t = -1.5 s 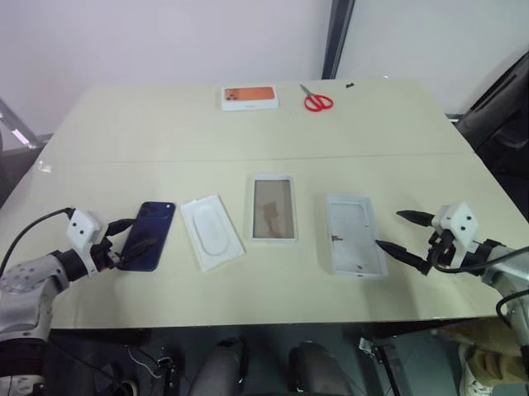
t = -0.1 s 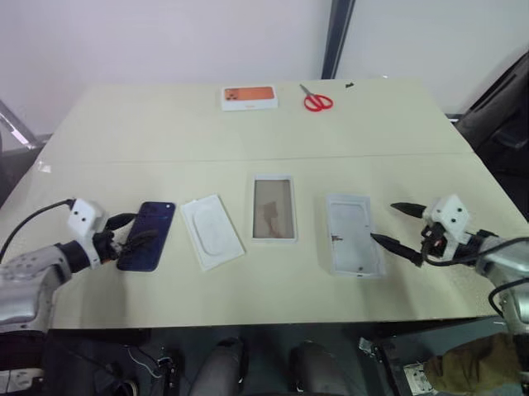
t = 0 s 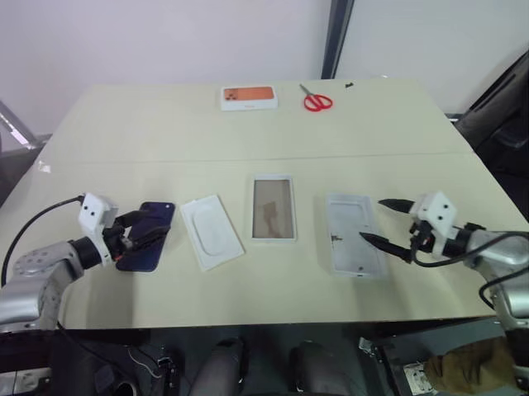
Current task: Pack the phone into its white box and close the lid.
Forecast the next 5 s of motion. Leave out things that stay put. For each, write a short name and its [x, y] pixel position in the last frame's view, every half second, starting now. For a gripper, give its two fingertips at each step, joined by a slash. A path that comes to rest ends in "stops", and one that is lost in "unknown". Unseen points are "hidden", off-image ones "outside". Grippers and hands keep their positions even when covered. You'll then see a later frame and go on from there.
white insert tray: [212, 232] [213, 232] [214, 232] [217, 231] [222, 228] [224, 219] [229, 208] [234, 196] [245, 210] [260, 218] [247, 216]
white box base: [274, 209] [274, 209] [275, 209] [278, 210] [278, 210] [275, 212] [271, 214] [268, 217] [260, 227] [260, 226] [250, 221]
left gripper: [150, 213]/[170, 228] [181, 225]/[189, 234] [212, 237]/[207, 241] [208, 238]/[204, 243] [210, 239]/[207, 243] [213, 228]/[209, 232] [216, 215]/[212, 218] [219, 201]/[216, 205] [229, 215]/[225, 218] [245, 223]/[241, 226] [255, 216]/[248, 221]
right gripper: [378, 201]/[359, 233] [357, 197]/[340, 231] [336, 193]/[321, 229] [336, 193]/[321, 228] [335, 191]/[320, 227] [316, 208]/[304, 235] [292, 229]/[285, 245] [268, 249]/[265, 255] [256, 251]/[256, 269] [301, 216]/[295, 245] [309, 210]/[300, 236]

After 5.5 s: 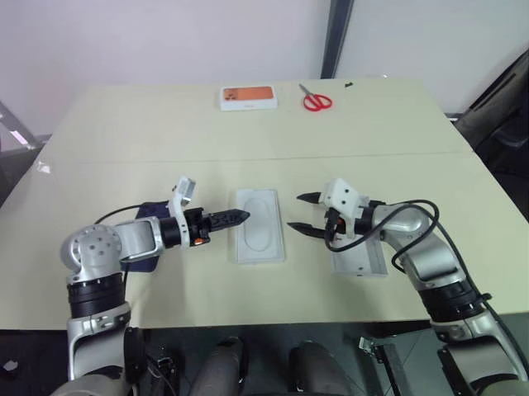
dark blue phone: [146, 237] [146, 237] [144, 238] [142, 238] [139, 239] [150, 241] [172, 243] [181, 245] stops
left gripper: [250, 214]/[245, 219] [193, 193]/[215, 206] [195, 191]/[216, 205] [172, 208]/[181, 217] [144, 226]/[138, 230] [149, 237]/[139, 239] [170, 237]/[159, 241] [180, 238]/[168, 242] [189, 241]/[177, 245] [190, 243]/[180, 247] [191, 245]/[184, 249]
right gripper: [296, 197]/[287, 224] [250, 200]/[249, 203] [249, 233]/[249, 235] [234, 222]/[233, 224] [216, 212]/[214, 214] [213, 216]/[212, 219] [211, 230]/[210, 233] [203, 233]/[203, 235] stops

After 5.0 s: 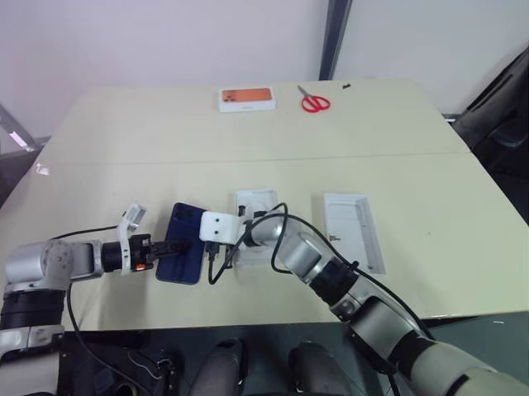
dark blue phone: [184, 243] [188, 241] [196, 245] [183, 222] [202, 214] [205, 212] stops
white insert tray: [259, 225] [259, 225] [259, 225] [259, 225] [259, 225] [256, 224] [252, 224] [251, 224] [249, 224] stops
white box base: [259, 227] [259, 227] [259, 227] [259, 227] [259, 227] [256, 226] [252, 225] [251, 225] [249, 226] stops
left gripper: [191, 245]/[184, 249] [182, 228]/[180, 234] [190, 240]/[187, 245] [176, 218]/[174, 222] [195, 210]/[192, 214] [197, 209]/[195, 213] stops
right gripper: [203, 233]/[203, 235] [205, 210]/[204, 213] [220, 212]/[219, 215] [244, 231]/[241, 242] [257, 240]/[257, 270] [255, 250]/[256, 266] [251, 252]/[251, 261] [248, 249]/[247, 269] [247, 249]/[246, 267] stops

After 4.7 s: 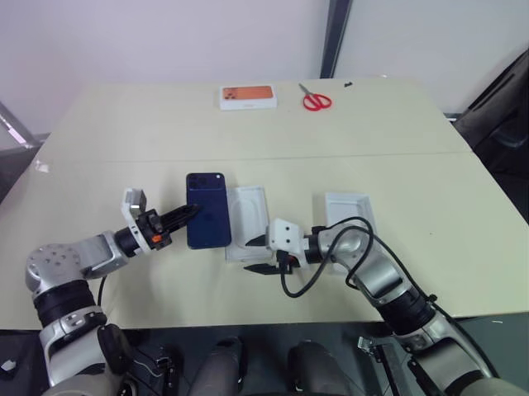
dark blue phone: [208, 210] [208, 210] [211, 209] [222, 211] [234, 214] [241, 217] [246, 223] [249, 226] [262, 227] [292, 230] [316, 233]
white box base: [246, 224] [247, 226] [247, 227] [248, 227] [249, 228] [249, 228] [249, 228] [249, 228] [262, 229] [293, 232] [316, 234]
white box lid with blue phone picture: [354, 233] [354, 233] [354, 233] [354, 233] [354, 233] [354, 233] [354, 233] [354, 233] [359, 234] [376, 236] [394, 237]
left gripper: [201, 207]/[198, 211] [201, 207]/[198, 211] [203, 206]/[201, 210] [215, 208]/[212, 212] [226, 210]/[224, 215] [229, 206]/[225, 214] [228, 202]/[223, 214] [221, 205]/[218, 214] [228, 217]/[230, 219] [267, 223]/[269, 226] [286, 223]/[289, 226]
right gripper: [245, 244]/[243, 267] [245, 252]/[244, 264] [245, 256]/[245, 263] [250, 249]/[247, 266] [254, 242]/[249, 269] [267, 234]/[262, 259] [275, 227]/[269, 251] [279, 221]/[274, 236] [287, 218]/[285, 220] [315, 218]/[314, 221] [341, 218]/[338, 223]

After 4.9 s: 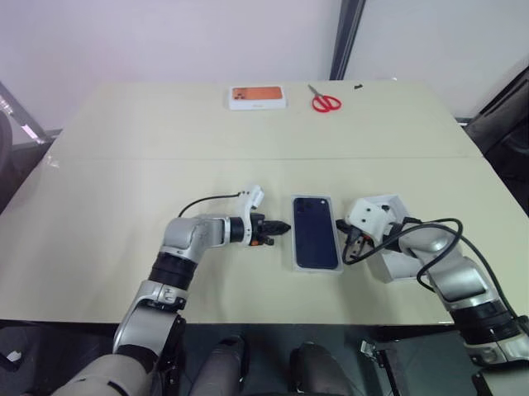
white box lid with blue phone picture: [393, 238] [398, 237] [402, 236] [402, 236] [402, 236] [402, 233] [383, 207] [305, 156] [277, 194] [280, 224] [293, 226]
left gripper: [288, 225]/[291, 228] [274, 212]/[283, 218] [257, 203]/[269, 214] [235, 212]/[241, 235] [238, 229]/[241, 256] [241, 229]/[244, 257] [240, 219]/[245, 247] [235, 195]/[244, 217] [232, 193]/[243, 210] [251, 209]/[256, 217] [279, 219]/[282, 221]
right gripper: [336, 221]/[336, 224] [358, 206]/[346, 220] [375, 204]/[356, 225] [379, 239]/[365, 250] [377, 231]/[369, 246] [380, 243]/[376, 246] [364, 217]/[363, 219] [293, 164]/[296, 167] [272, 202]/[275, 205] [274, 226]/[278, 230] [307, 219]/[303, 223]

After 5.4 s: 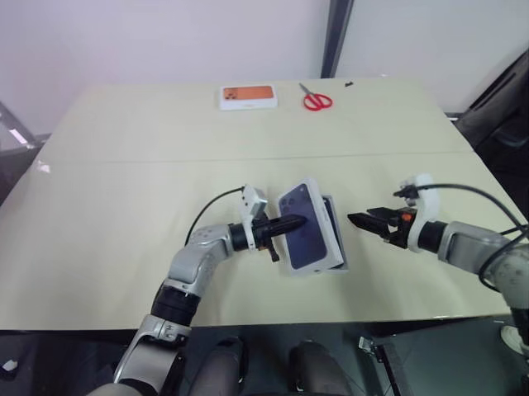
white box lid with blue phone picture: [309, 227] [306, 237] [307, 236] [314, 232] [322, 231] [327, 231] [326, 231] [327, 231] [328, 232] [327, 233] [324, 236]
left gripper: [304, 218]/[307, 220] [279, 222]/[281, 225] [271, 232]/[273, 234] [282, 226]/[284, 228] [291, 222]/[293, 225] [297, 218]/[299, 220] [296, 219]/[298, 221] [296, 218]/[298, 221] [294, 211]/[297, 214] [291, 203]/[293, 206] [302, 213]/[304, 216]
right gripper: [367, 210]/[347, 216] [350, 211]/[343, 215] [337, 217]/[334, 220] [339, 218]/[337, 221] [346, 221]/[344, 223] [351, 223]/[351, 225] [351, 223]/[349, 224] [351, 222]/[349, 224] [352, 213]/[351, 215] [354, 202]/[353, 204] [338, 223]/[335, 226]

